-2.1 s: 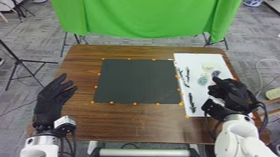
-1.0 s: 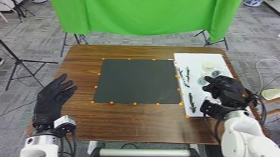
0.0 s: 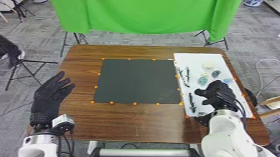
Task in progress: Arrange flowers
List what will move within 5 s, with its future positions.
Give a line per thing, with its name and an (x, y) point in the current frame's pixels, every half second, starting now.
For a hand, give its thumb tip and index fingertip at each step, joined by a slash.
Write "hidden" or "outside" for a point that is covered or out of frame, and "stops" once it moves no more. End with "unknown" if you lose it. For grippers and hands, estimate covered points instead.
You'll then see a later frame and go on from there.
green leafy sprig: (192, 102) (192, 102) (192, 102) (192, 102) (192, 102) (192, 102) (193, 102) (193, 102) (194, 102) (194, 100) (191, 89)
left hand: (74, 85)/(70, 79) (73, 85)/(69, 79) (73, 85)/(69, 79) (72, 85)/(68, 79) (72, 84)/(67, 79) (71, 86)/(67, 79) (70, 86)/(66, 80) (70, 86)/(66, 80) (69, 87)/(65, 81) (67, 87)/(63, 82) (64, 88)/(60, 82)
right hand: (196, 92)/(203, 102) (191, 99)/(198, 108) (188, 103)/(194, 111) (187, 104)/(193, 111) (185, 106)/(190, 109) (187, 104)/(191, 109) (189, 103)/(192, 108) (191, 102)/(193, 108) (192, 101)/(195, 108) (193, 98)/(195, 105) (185, 84)/(188, 92)

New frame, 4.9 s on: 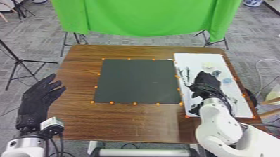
green leafy sprig: (191, 89) hidden hidden hidden hidden (118, 92) stops
left hand: (65, 88)/(61, 82) (60, 88)/(55, 82) (59, 83)/(54, 77) (59, 76)/(54, 70) (63, 74)/(59, 67) (66, 75)/(61, 68) (65, 82)/(61, 76) (63, 91)/(59, 85) (65, 95)/(61, 90) (67, 96)/(63, 90) (68, 96)/(64, 90)
right hand: (191, 87)/(193, 95) (162, 72)/(166, 81) (130, 71)/(136, 77) (112, 75)/(118, 79) (114, 83)/(119, 87) (113, 88)/(118, 92) (120, 79)/(130, 85) (141, 67)/(154, 75) (186, 85)/(196, 95) (214, 100)/(222, 109) (225, 106)/(231, 114)

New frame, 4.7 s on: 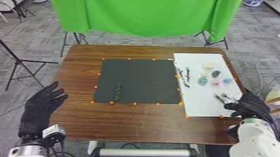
branching green sprig: (227, 102) (227, 102) (227, 102) (226, 98) (224, 92) (193, 72) (162, 66) (137, 81) (135, 88) (133, 90) (132, 93)
left hand: (67, 96)/(63, 90) (68, 95)/(65, 90) (69, 95)/(66, 89) (68, 94)/(64, 88) (65, 93)/(61, 87) (61, 92)/(57, 86) (61, 90)/(57, 85) (68, 88)/(63, 82) (70, 86)/(66, 80) stops
right hand: (225, 106)/(232, 115) (225, 106)/(231, 114) (224, 107)/(229, 113) (224, 101)/(226, 106) (220, 93)/(221, 99) (191, 73)/(193, 79) (161, 66)/(165, 72) (136, 79)/(140, 85) (133, 85)/(139, 91) (131, 86)/(137, 92) (129, 86)/(136, 93)

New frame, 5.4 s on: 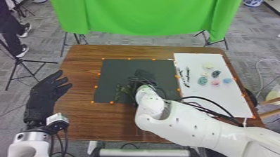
dark green forked sprig: (185, 77) (185, 77) (185, 77) (185, 77) (185, 77) hidden hidden hidden (192, 62) (168, 65) (161, 79)
left hand: (71, 85)/(67, 79) (71, 89)/(67, 83) (71, 90)/(67, 84) (71, 90)/(67, 84) (71, 89)/(67, 83) (71, 88)/(67, 83) (71, 88)/(67, 82) (71, 89)/(66, 83) (69, 90)/(65, 84) stops
right hand: (129, 83)/(138, 90) (140, 61)/(146, 68) (170, 67)/(175, 74) (185, 72)/(189, 79) (180, 74)/(185, 81) (179, 75)/(184, 81) (180, 75)/(185, 80) (183, 71)/(187, 77) (187, 63)/(189, 69) (165, 65)/(169, 71) (157, 78)/(161, 84)

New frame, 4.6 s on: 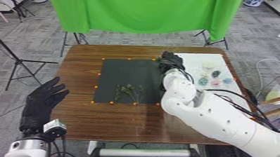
dark green forked sprig: (162, 66) (160, 82) (160, 90) stops
right hand: (160, 65)/(163, 72) (157, 81)/(160, 88) (156, 89)/(159, 96) (155, 91)/(159, 97) (156, 91)/(161, 96) (157, 89)/(163, 95) (161, 86)/(167, 93) (175, 82)/(181, 89) (188, 77)/(194, 85) (197, 76)/(203, 84) (199, 80)/(204, 86)

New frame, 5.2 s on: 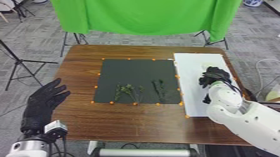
teal flower: (203, 81) hidden hidden hidden (141, 71) hidden hidden hidden hidden hidden (107, 87)
left hand: (70, 92)/(66, 86) (70, 92)/(66, 86) (68, 92)/(64, 87) (65, 94)/(61, 88) (50, 100)/(45, 94) (61, 93)/(56, 88) (68, 88)/(64, 82) (70, 86)/(67, 80) (72, 87)/(69, 81) (73, 88)/(70, 82) (67, 86)/(63, 80)
right hand: (200, 81)/(204, 86) (195, 83)/(199, 89) (193, 78)/(196, 85) (188, 72)/(191, 79) (146, 66)/(151, 73) (116, 77)/(121, 83) (107, 83)/(111, 88) (112, 83)/(115, 89) (113, 83)/(116, 89) (110, 82)/(114, 89) (106, 81)/(112, 86)

